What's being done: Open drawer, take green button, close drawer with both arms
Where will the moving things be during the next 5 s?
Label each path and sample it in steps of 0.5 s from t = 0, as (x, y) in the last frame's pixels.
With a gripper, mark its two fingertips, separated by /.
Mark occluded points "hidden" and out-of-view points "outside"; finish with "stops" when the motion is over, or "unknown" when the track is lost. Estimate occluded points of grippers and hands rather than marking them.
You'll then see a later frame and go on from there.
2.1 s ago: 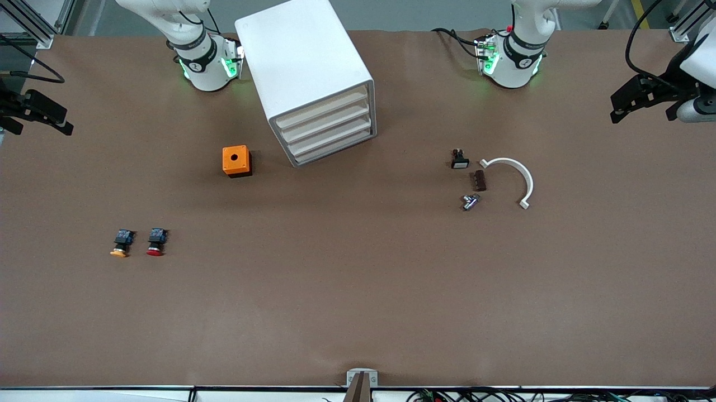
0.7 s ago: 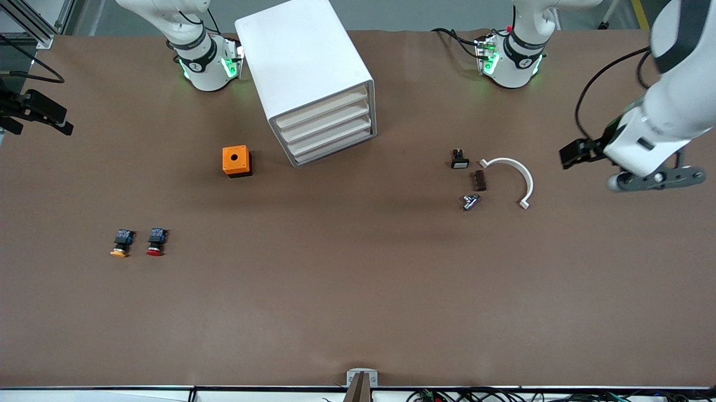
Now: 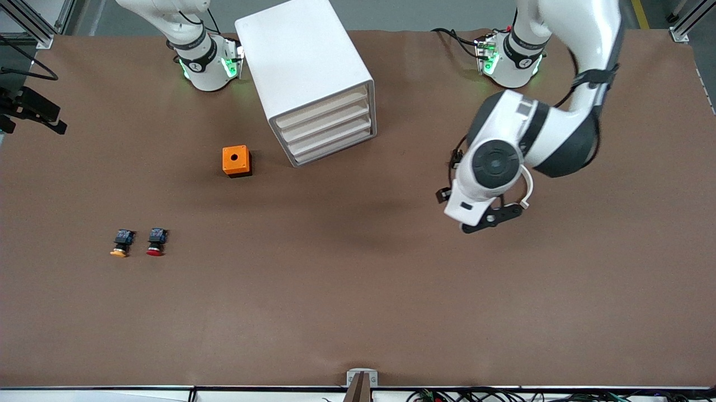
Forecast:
white drawer: (317, 109) (317, 109) (317, 109) (317, 109) (317, 109) (317, 109) (317, 109) (317, 109) (322, 120) (329, 132) (336, 143)
robot's left gripper: (448, 196)/(482, 183) (410, 197)/(430, 172) (392, 190)/(402, 161) (378, 181)/(381, 152) (367, 175)/(364, 148) (352, 159)/(346, 140) (341, 142)/(337, 130) (337, 135)/(335, 125) (338, 133)/(337, 130) (352, 157)/(351, 154) (359, 169)/(358, 167)
robot's right gripper: (16, 130)/(63, 131) (15, 129)/(62, 130) (15, 130)/(62, 131) (25, 147)/(70, 148) (26, 161)/(70, 163) (35, 173)/(77, 176) (46, 173)/(87, 178) (72, 170)/(112, 180) (101, 167)/(139, 181) (129, 163)/(164, 182) (188, 158)/(219, 181)

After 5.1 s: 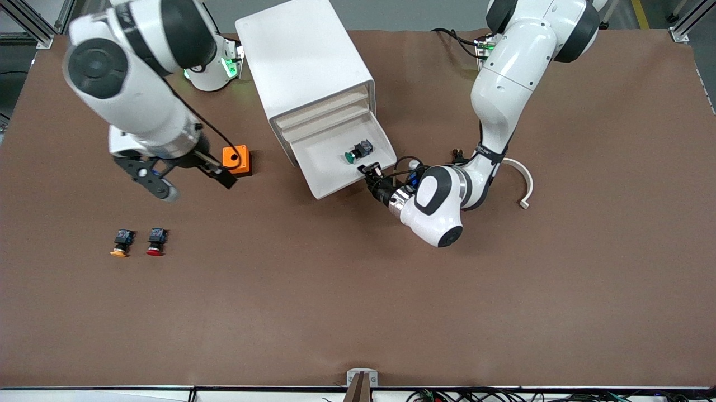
green push button: (359, 151) (360, 156) (360, 161) (360, 162) (360, 162) (360, 162) (360, 162) (360, 162) (360, 162) (361, 170) (286, 197)
robot's left gripper: (360, 170)/(359, 168) (366, 181)/(365, 175) (374, 198)/(369, 175) (396, 215)/(391, 189) (416, 226)/(412, 198) (430, 226)/(425, 195) (435, 227)/(432, 194) (444, 230)/(444, 195) (439, 225)/(447, 190) (432, 220)/(445, 186) (433, 219)/(452, 189)
robot's right gripper: (200, 160)/(230, 183) (249, 156)/(276, 180) (297, 150)/(320, 174) (320, 143)/(342, 166) (337, 142)/(358, 163) (344, 145)/(364, 166) (349, 148)/(369, 169) (350, 149)/(369, 170) (356, 156)/(365, 165) (357, 164)/(366, 174) (290, 190)/(303, 198)

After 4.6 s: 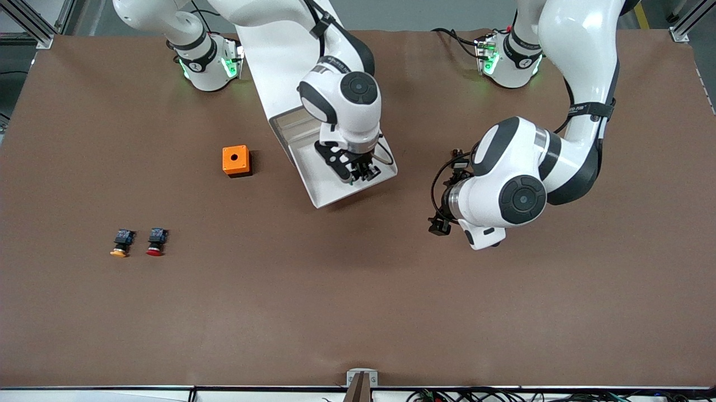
white drawer: (339, 154) (339, 154) (339, 154) (339, 154) (339, 154) (336, 148) (328, 132) (320, 116) (317, 110) stops
green push button: (361, 171) (273, 201) (194, 229) (177, 245) (174, 246) (186, 242) (191, 240) (196, 238) stops
robot's left gripper: (432, 219)/(445, 186) (432, 220)/(452, 190) (409, 229)/(431, 204) (379, 222)/(406, 206) (364, 208)/(391, 198) (355, 192)/(382, 184) (342, 178)/(368, 168) (331, 161)/(356, 151) (325, 152)/(350, 141) (334, 170)/(358, 157) (389, 218)/(413, 198)
robot's right gripper: (354, 168)/(363, 178) (275, 193)/(290, 200) (186, 223)/(202, 226) (172, 241)/(186, 242) (169, 243)/(183, 244) (180, 241)/(193, 242) (187, 239)/(200, 240) (188, 237)/(201, 238) (185, 236)/(207, 236) (152, 226)/(185, 227) (116, 202)/(153, 205)

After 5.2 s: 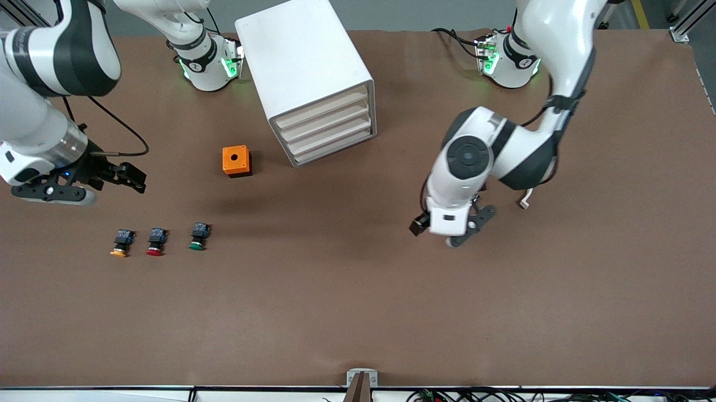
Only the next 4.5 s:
robot's left gripper: (418, 229)/(443, 207) (490, 223)/(521, 202) (536, 190)/(576, 174) (570, 163)/(615, 150) (591, 140)/(639, 131) (600, 116)/(648, 112) (598, 117)/(646, 113) (596, 121)/(643, 117) (601, 118)/(650, 114) (606, 118)/(654, 113)
robot's right gripper: (103, 188)/(142, 190) (78, 159)/(120, 163) (69, 159)/(112, 163) (63, 159)/(106, 164) (54, 159)/(98, 162) (44, 134)/(88, 139) (30, 139)/(75, 144) (24, 130)/(71, 135) stops

